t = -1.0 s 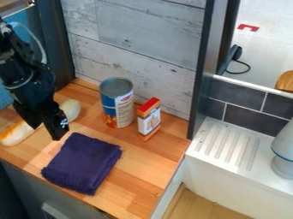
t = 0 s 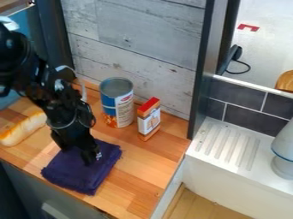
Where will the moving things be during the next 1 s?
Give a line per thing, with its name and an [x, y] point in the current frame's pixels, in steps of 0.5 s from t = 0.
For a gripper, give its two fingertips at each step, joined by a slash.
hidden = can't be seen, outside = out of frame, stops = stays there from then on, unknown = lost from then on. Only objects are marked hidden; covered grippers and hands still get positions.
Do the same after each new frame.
folded purple cloth: [82, 163] [85, 164] [101, 172]
black robot gripper: [89, 164]/[65, 152] [94, 173]/[72, 159] [109, 181]/[89, 165]

